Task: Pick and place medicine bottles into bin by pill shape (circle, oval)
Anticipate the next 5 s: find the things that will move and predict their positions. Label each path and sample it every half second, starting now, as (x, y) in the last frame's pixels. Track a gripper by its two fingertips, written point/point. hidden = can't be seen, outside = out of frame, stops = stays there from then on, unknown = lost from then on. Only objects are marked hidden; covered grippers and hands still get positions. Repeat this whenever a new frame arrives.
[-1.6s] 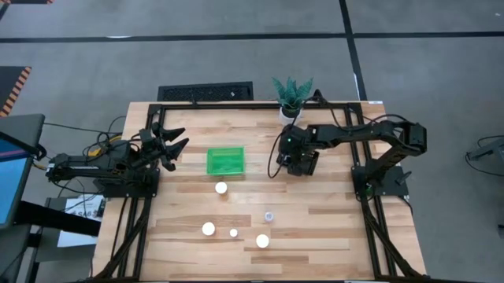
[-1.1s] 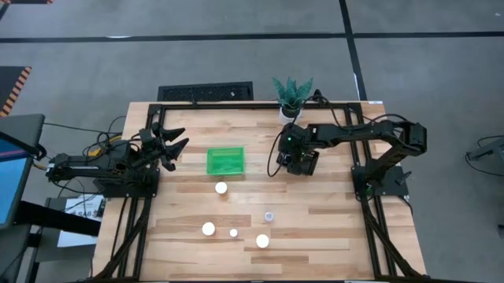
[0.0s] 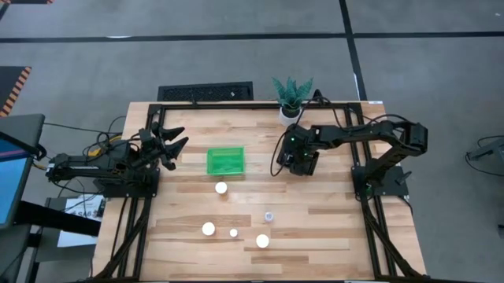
right gripper: (287, 153)/(286, 165) (282, 155)/(282, 167) (276, 157)/(278, 169) (268, 165)/(271, 177) (248, 196)/(252, 207) (231, 221)/(237, 233) (229, 227)/(235, 238) stops

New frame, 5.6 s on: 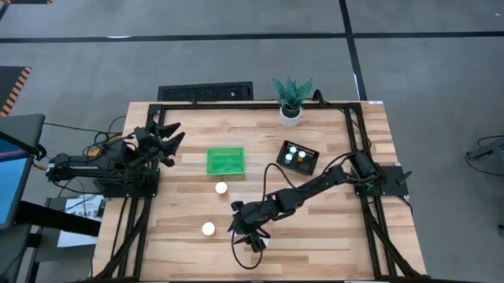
small white-capped medicine bottle: (234, 234) (235, 235) (235, 236) (242, 223) hidden hidden hidden (302, 164) stops
right gripper: (228, 231)/(234, 243) (228, 232)/(235, 243) (230, 232)/(235, 240) (235, 219)/(239, 228) (281, 172)/(283, 181) (298, 160)/(298, 168) stops

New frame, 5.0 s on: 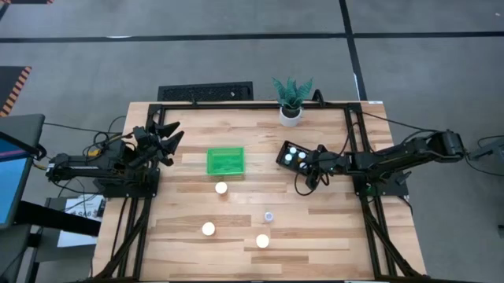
right gripper: (299, 163)/(300, 171) (298, 162)/(299, 173) (289, 160)/(291, 171) (274, 190)/(277, 202) (267, 205)/(270, 216) (266, 207)/(268, 218) (264, 210)/(266, 221) (265, 209)/(267, 219) (269, 205)/(271, 214) (273, 200)/(276, 209) (274, 194)/(277, 203)

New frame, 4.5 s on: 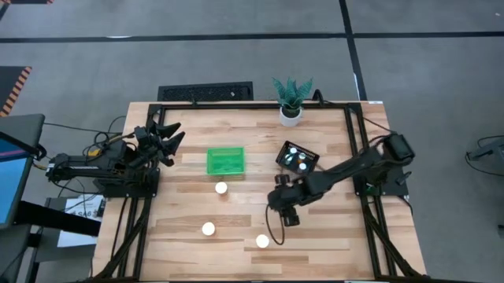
clear medicine bottle: hidden hidden hidden hidden hidden hidden (253, 209) (243, 216) stops
left gripper: (180, 123)/(185, 132) (181, 123)/(186, 133) (181, 124)/(186, 133) (182, 125)/(186, 134) (183, 125)/(187, 134) (183, 125)/(187, 134) (183, 125)/(187, 134) (183, 126)/(188, 135) (185, 128)/(189, 137) (186, 131)/(191, 139) (187, 132)/(191, 141)
right gripper: (273, 200)/(276, 209) (274, 194)/(277, 203) (275, 189)/(278, 197) (272, 187)/(277, 194) (267, 186)/(272, 193) (264, 183)/(271, 192) (262, 182)/(271, 197) (257, 186)/(264, 204) (256, 202)/(264, 222) (256, 218)/(264, 239) (274, 217)/(282, 239)

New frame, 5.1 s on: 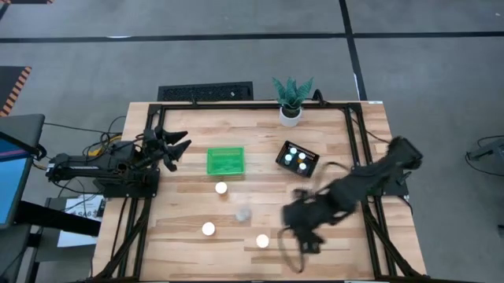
large white-capped medicine bottle: (262, 241) (262, 241) (262, 241) (262, 241) (262, 241) (262, 241) (262, 241) (262, 241) (262, 239) (258, 214) (247, 174)
right gripper: (283, 212)/(291, 233) (336, 154)/(331, 173) (313, 174)/(300, 186) (265, 191)/(262, 208) (260, 204)/(261, 227) (255, 221)/(258, 245) (258, 231)/(260, 250) (259, 235)/(262, 250) (259, 234)/(261, 248) (255, 208)/(258, 222) (246, 167)/(248, 181)

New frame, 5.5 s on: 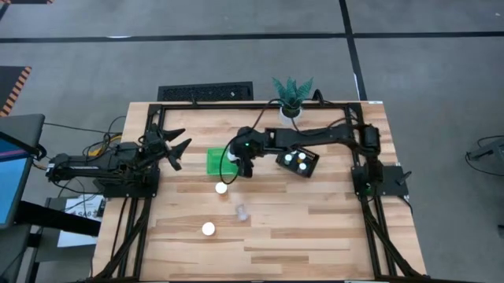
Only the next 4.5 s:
right gripper: (232, 151)/(232, 164) (231, 152)/(231, 165) (232, 151)/(232, 164) (232, 149)/(232, 163) (232, 148)/(232, 161) (233, 150)/(233, 163) (234, 150)/(234, 166) (232, 147)/(232, 166) (223, 153)/(224, 173) (219, 175)/(222, 197)

